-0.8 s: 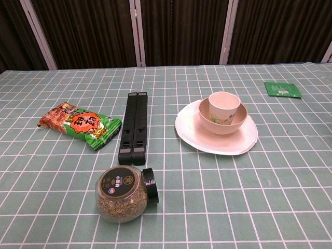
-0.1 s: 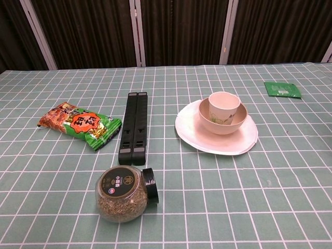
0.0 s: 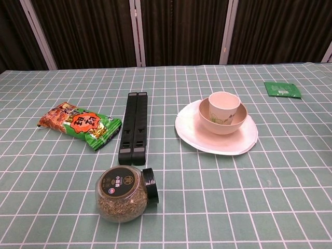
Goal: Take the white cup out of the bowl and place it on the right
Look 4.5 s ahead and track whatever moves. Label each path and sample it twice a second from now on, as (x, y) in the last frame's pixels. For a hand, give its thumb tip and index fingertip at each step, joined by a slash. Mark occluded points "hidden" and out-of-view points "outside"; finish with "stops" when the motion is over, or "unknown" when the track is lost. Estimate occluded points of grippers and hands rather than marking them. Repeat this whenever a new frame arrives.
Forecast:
white paper cup: (224, 110) (224, 110) (224, 110) (224, 110) (222, 109) (226, 96) (278, 72) (325, 108) (312, 120) (307, 124)
five-fingered robot hand: outside (266, 111)/(256, 88) (246, 113)/(237, 94) (232, 117)/(227, 102) (224, 116)/(223, 106) (228, 103)/(228, 96) (282, 78)/(282, 72) (331, 118)/(331, 105) (327, 127)/(325, 114) (331, 131)/(326, 120)

